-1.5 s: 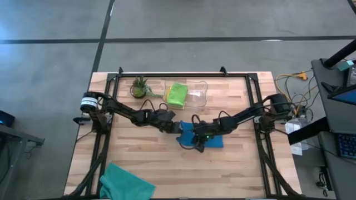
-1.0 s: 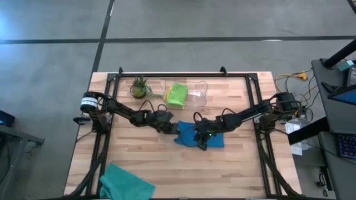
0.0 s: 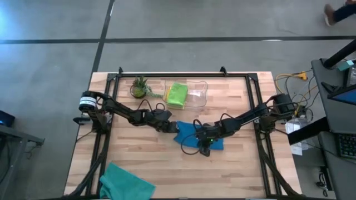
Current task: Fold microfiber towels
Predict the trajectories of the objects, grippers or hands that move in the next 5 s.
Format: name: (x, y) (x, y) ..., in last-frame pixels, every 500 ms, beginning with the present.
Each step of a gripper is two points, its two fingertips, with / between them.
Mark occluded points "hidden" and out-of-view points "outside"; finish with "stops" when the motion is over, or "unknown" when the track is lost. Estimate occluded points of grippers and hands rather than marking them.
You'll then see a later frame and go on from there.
blue microfiber towel: (198, 137) (197, 135) (195, 133) (198, 134) (198, 134) (193, 135) stops
robot's left gripper: (180, 132)/(180, 132) (177, 130)/(177, 130) (175, 127)/(175, 127) (188, 127)/(188, 127) (189, 128)/(189, 128) (182, 128)/(182, 128) stops
robot's right gripper: (197, 145)/(197, 145) (197, 135)/(197, 135) (211, 131)/(211, 131) (205, 132)/(205, 132) (192, 137)/(192, 137) (186, 137)/(186, 137) (184, 135)/(184, 135) (180, 134)/(180, 134) (180, 140)/(180, 140) (178, 145)/(178, 145) (189, 135)/(189, 135)

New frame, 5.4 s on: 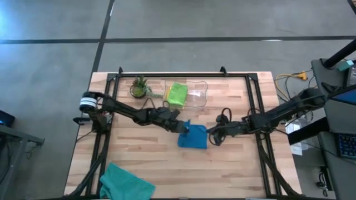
robot's left gripper: (190, 132)/(190, 132) (201, 136)/(201, 136) (199, 132)/(202, 133) (187, 129)/(189, 132) (188, 131)/(188, 132) (189, 134)/(189, 134) (187, 134)/(187, 134) (186, 135)/(186, 135) (188, 131)/(188, 131) (184, 134)/(184, 134) (169, 137)/(170, 138)
robot's right gripper: (206, 131)/(206, 131) (212, 129)/(212, 129) (211, 130)/(211, 130) (205, 138)/(205, 138) (195, 143)/(195, 143) (195, 146)/(195, 146) (199, 150)/(199, 150) (204, 148)/(204, 148) (203, 146)/(203, 146) (204, 142)/(204, 142) (203, 143)/(203, 143)

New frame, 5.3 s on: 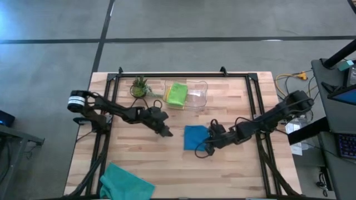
blue microfiber towel: (197, 138) (197, 138) (197, 138) (197, 138) (197, 138) (197, 138) (199, 139) (200, 140) (196, 135) (193, 125) (190, 106)
robot's left gripper: (172, 135)/(173, 136) (180, 135)/(181, 135) (184, 134)/(185, 135) (181, 137)/(184, 138) (180, 134)/(185, 135) (184, 138)/(190, 139) (186, 140)/(188, 140) (190, 138)/(190, 138) (192, 133)/(192, 133) (192, 123)/(192, 123) (188, 99)/(188, 99)
robot's right gripper: (203, 141)/(203, 141) (203, 144)/(203, 144) (207, 145)/(207, 145) (205, 142)/(205, 142) (203, 140)/(203, 140) (203, 140)/(203, 140) (204, 141)/(204, 141) (209, 136)/(209, 136) (211, 133)/(211, 133) stops

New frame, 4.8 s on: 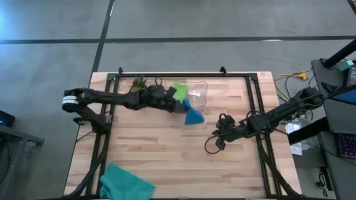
blue microfiber towel: (192, 114) (187, 95) (191, 92) (180, 96) (178, 93) (179, 106) (181, 124) (183, 141) (184, 148) (180, 144) (188, 127)
robot's left gripper: (190, 109)/(190, 109) (184, 89)/(184, 89) (188, 85)/(188, 85) (169, 94)/(169, 94) (171, 87)/(171, 87) (175, 96)/(175, 96) (179, 123)/(179, 123) (181, 137)/(181, 137) (183, 138)/(183, 138) (181, 134)/(181, 134) (188, 118)/(188, 118)
robot's right gripper: (212, 133)/(212, 133) (212, 133)/(212, 133) (212, 133)/(212, 133) (213, 133)/(213, 133) (212, 133)/(212, 133) (207, 123)/(207, 123) (202, 126)/(202, 124) (194, 131)/(191, 122) (188, 139)/(182, 131) (194, 133)/(190, 124) (193, 124)/(193, 115)

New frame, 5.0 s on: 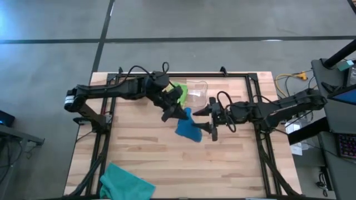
blue microfiber towel: (188, 127) (188, 124) (188, 121) (190, 120) (199, 127) (195, 143) (192, 158) (195, 155) (199, 151) (201, 149) (204, 148)
robot's left gripper: (188, 118)/(188, 118) (189, 115)/(189, 115) (189, 116)/(189, 116) (187, 109)/(187, 109) (182, 111)/(182, 111) (175, 114)/(175, 114) (164, 125)/(164, 125) (164, 146)/(164, 146) (178, 149)/(178, 149) (179, 151)/(179, 151) (181, 150)/(181, 150)
robot's right gripper: (193, 124)/(193, 115) (190, 127)/(190, 118) (187, 128)/(187, 121) (190, 123)/(190, 123) (201, 133)/(201, 133) (197, 149)/(197, 149) (192, 166)/(192, 166) (199, 162)/(199, 160) (204, 151)/(206, 144) (208, 161)/(209, 153) (206, 164)/(208, 156)

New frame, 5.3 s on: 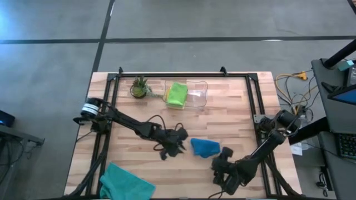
blue microfiber towel: (205, 147) (205, 147) (206, 148) (207, 147) (207, 146) (206, 146) (207, 144) (207, 142) (207, 138) (206, 136) (205, 136)
robot's left gripper: (186, 150)/(184, 152) (197, 147)/(192, 153) (201, 146)/(196, 151) (200, 148)/(198, 151) (203, 141)/(203, 141) (203, 139)/(203, 139) (207, 138)/(207, 138) (208, 135)/(208, 135) (208, 130)/(208, 130) (208, 128)/(208, 128) (208, 126)/(208, 126)
robot's right gripper: (210, 166)/(213, 159) (213, 158)/(217, 151) (214, 157)/(218, 150) (214, 157)/(218, 150) (214, 155)/(218, 147) (212, 152)/(218, 141) (209, 149)/(215, 138) (209, 148)/(215, 138) (207, 146)/(214, 136) (203, 136)/(210, 126) (207, 131)/(215, 122)

